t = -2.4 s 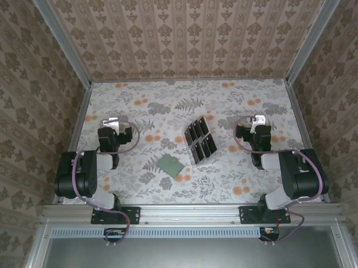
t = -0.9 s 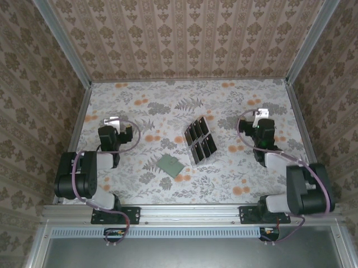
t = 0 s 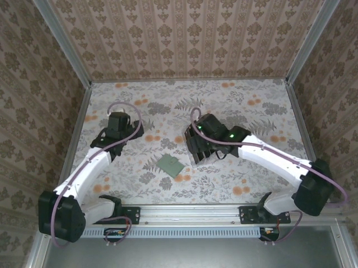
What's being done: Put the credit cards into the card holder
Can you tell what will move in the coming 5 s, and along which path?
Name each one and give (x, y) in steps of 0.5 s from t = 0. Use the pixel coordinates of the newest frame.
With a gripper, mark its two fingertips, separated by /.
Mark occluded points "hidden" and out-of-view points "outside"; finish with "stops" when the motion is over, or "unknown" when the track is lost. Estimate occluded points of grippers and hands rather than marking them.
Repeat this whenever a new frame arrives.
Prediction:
clear rack of black cards: (200, 141) (200, 141) (201, 141) (208, 139) (212, 137) stops
black credit card: (195, 155) (195, 155) (196, 155) (202, 152) (205, 150) hidden hidden hidden hidden hidden hidden
robot's left gripper: (117, 130)/(137, 125) (112, 141)/(131, 133) (111, 142)/(131, 134) (111, 142)/(131, 134) (113, 143)/(133, 135) (114, 145)/(133, 135) (113, 148)/(130, 137) stops
robot's right gripper: (192, 143)/(210, 136) (176, 148)/(191, 145) (171, 148)/(185, 145) (178, 142)/(192, 140) (178, 139)/(192, 136) (172, 161)/(181, 153) (169, 161)/(177, 153) (170, 163)/(177, 156) (168, 166)/(176, 158) (169, 165)/(176, 158) (174, 160)/(175, 158)

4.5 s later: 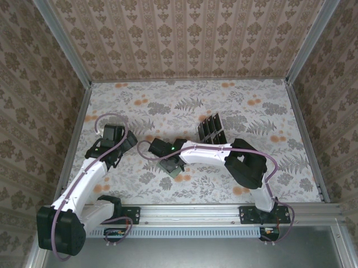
green card holder: (171, 166) (174, 162) (176, 156) (176, 150) (173, 147) (171, 144) (168, 144) (166, 145) stops
robot's left gripper: (113, 149)/(130, 138) (113, 150)/(130, 138) (121, 149)/(137, 138) (140, 145)/(153, 136) (148, 139)/(159, 131) (157, 137)/(164, 131) (161, 133)/(162, 132) (158, 130)/(159, 129) stops
robot's right gripper: (169, 165)/(176, 158) (174, 159)/(175, 158) (178, 154)/(179, 154) (176, 147)/(177, 147) (172, 143)/(173, 143) (170, 139)/(170, 139) (172, 137)/(172, 137) (166, 141)/(175, 140) (165, 144)/(174, 143) (166, 142)/(167, 142) (176, 142)/(176, 142)

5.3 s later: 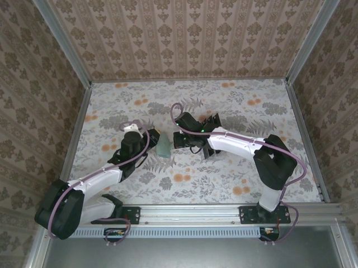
green card holder: (163, 145) (164, 148) (164, 150) (166, 152) (170, 151) (168, 151) (166, 152) (165, 154) (166, 156) stops
robot's left gripper: (156, 131)/(157, 131) (149, 142)/(159, 136) (149, 146)/(161, 141) (151, 146)/(155, 144) (147, 149)/(154, 146) (149, 146)/(160, 142) (152, 145)/(161, 142) (149, 151)/(152, 150) (146, 154)/(153, 153) (144, 146)/(156, 143) (147, 144)/(159, 140)
robot's right gripper: (177, 140)/(177, 140) (173, 142)/(173, 141) (170, 139)/(170, 139) (172, 140)/(173, 140) (179, 145)/(179, 145) (174, 140)/(174, 140) (173, 140)/(173, 140) (179, 143)/(179, 143) (181, 148)/(185, 148) (177, 144)/(182, 144) (177, 149)/(177, 149)

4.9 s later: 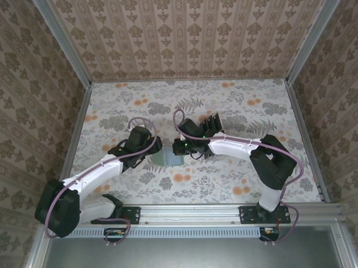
robot's left gripper: (146, 145)/(158, 141) (156, 139)/(166, 136) (153, 152)/(163, 149) (151, 151)/(161, 149) (149, 141)/(158, 139) (152, 148)/(154, 148) (151, 154)/(153, 154) (152, 154)/(153, 154) (154, 153)/(154, 153) (150, 153)/(152, 153) (139, 151)/(143, 149)
robot's right gripper: (175, 149)/(175, 149) (182, 148)/(182, 148) (186, 149)/(187, 149) (186, 150)/(187, 150) (173, 146)/(177, 146) (174, 151)/(177, 151) (173, 153)/(179, 152) (173, 153)/(180, 152) (169, 152)/(176, 152) (166, 151)/(172, 151) (155, 151)/(161, 152)

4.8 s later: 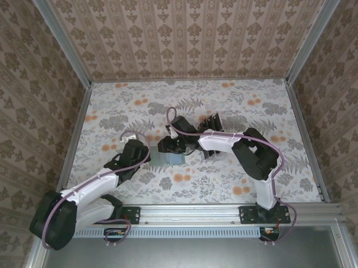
robot's left gripper: (142, 150)/(145, 149) (140, 153)/(146, 150) (146, 153)/(154, 152) (148, 156)/(155, 154) (148, 155)/(155, 154) (148, 155)/(155, 153) stops
robot's right gripper: (159, 150)/(165, 151) (160, 149)/(167, 150) (170, 148)/(177, 147) (173, 153)/(181, 152) (170, 153)/(177, 153) (166, 153)/(173, 153) (170, 151)/(178, 151) (173, 152)/(181, 151) (170, 153)/(178, 152) (165, 153)/(173, 154) (161, 152)/(168, 153)

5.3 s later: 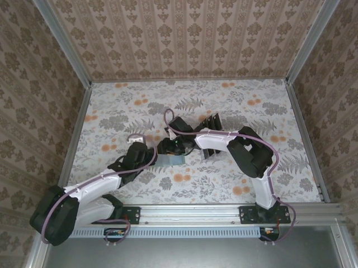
black credit card: (206, 150) (206, 150) (206, 150) (206, 150) (206, 150) (206, 150) (206, 150) (205, 149) (191, 147) (172, 150) (168, 152)
robot's left gripper: (147, 153)/(154, 151) (144, 156)/(151, 154) (140, 155)/(147, 154) (139, 159)/(147, 157) (137, 153)/(155, 149) (137, 152)/(155, 148) (137, 152)/(155, 148) (137, 151)/(156, 147) (136, 153)/(155, 149) (133, 157)/(152, 154) (135, 156)/(154, 154)
robot's right gripper: (159, 153)/(166, 153) (154, 154)/(162, 154) (141, 144)/(148, 144) (160, 135)/(168, 135) (197, 143)/(203, 141) (201, 146)/(207, 144) (202, 148)/(208, 146) (205, 148)/(205, 148) (198, 143)/(199, 143) (171, 149)/(171, 149) (171, 152)/(172, 152)

